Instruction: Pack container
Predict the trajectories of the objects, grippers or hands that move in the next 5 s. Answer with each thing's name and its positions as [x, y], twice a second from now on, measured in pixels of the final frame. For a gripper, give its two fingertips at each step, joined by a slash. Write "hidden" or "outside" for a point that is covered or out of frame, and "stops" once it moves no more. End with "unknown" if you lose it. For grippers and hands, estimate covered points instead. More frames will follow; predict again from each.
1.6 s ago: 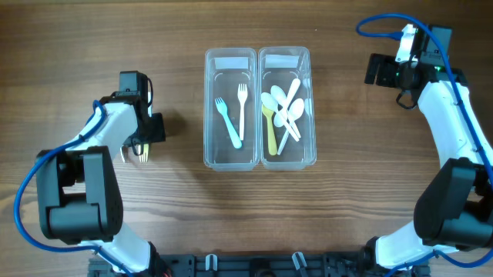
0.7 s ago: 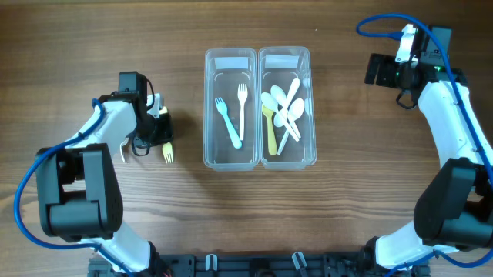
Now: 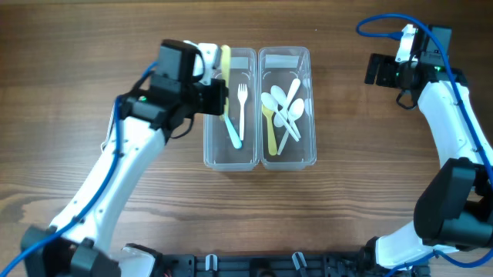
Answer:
yellow plastic fork: [225, 82] [233, 102] [239, 117] stops
white plastic fork: hidden hidden [128, 135] [128, 135] [128, 135] [129, 135] [132, 136] [147, 125] [185, 102] [223, 97] [225, 125]
robot's left gripper: [225, 91]/[226, 91] [201, 90]/[233, 91] [117, 109]/[145, 105] [136, 130]/[155, 131] [132, 128]/[151, 130] [126, 126]/[147, 129] [133, 131]/[149, 133] [146, 131]/[146, 131] [190, 77]/[190, 77] [227, 87]/[236, 87] [181, 86]/[216, 83]

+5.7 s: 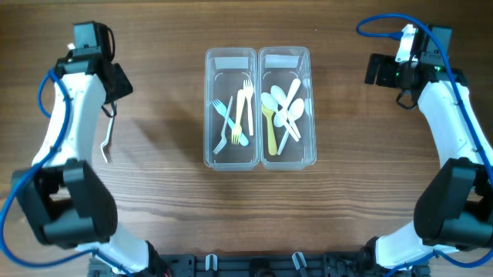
white plastic fork: [109, 133] [109, 133] [104, 136] [102, 137] [117, 130] [189, 98] [237, 91] [237, 95] stops
robot's left gripper: [100, 99]/[121, 89] [103, 124]/[120, 117] [95, 133]/[115, 127] [101, 145]/[121, 141] [124, 134]/[124, 134] [190, 71]/[191, 71] [231, 87]/[235, 87] [184, 59]/[221, 52] [112, 59]/[149, 43] stops

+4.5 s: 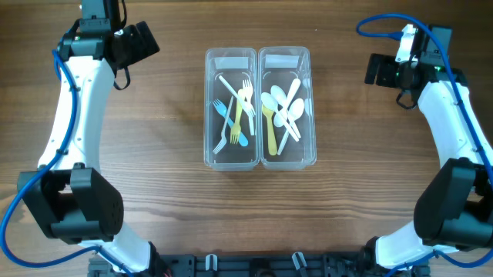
robot's left gripper: [113, 60]/[149, 43] [113, 60]/[149, 43] [113, 60]/[149, 43] [113, 60]/[149, 43] [112, 60]/[149, 43] [112, 60]/[149, 43] [112, 60]/[149, 43] [112, 60]/[149, 43] [105, 49]/[147, 31] [30, 140]/[88, 126] [92, 150]/[133, 136]
robot's right gripper: [369, 68]/[406, 72] [369, 68]/[407, 72] [369, 50]/[430, 38] [448, 152]/outside [360, 139]/[414, 128] [344, 141]/[391, 131] [340, 142]/[386, 132] [335, 148]/[378, 137] stops

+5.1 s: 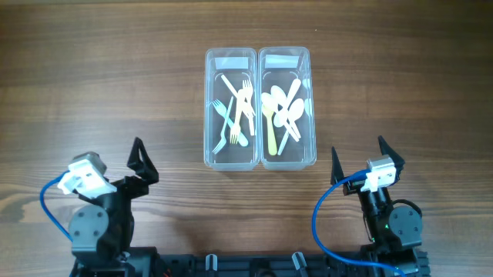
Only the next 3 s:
robot's left gripper: [96, 152]/[137, 138] [113, 162]/[151, 151] [120, 158]/[156, 148] [113, 159]/[149, 147] stops

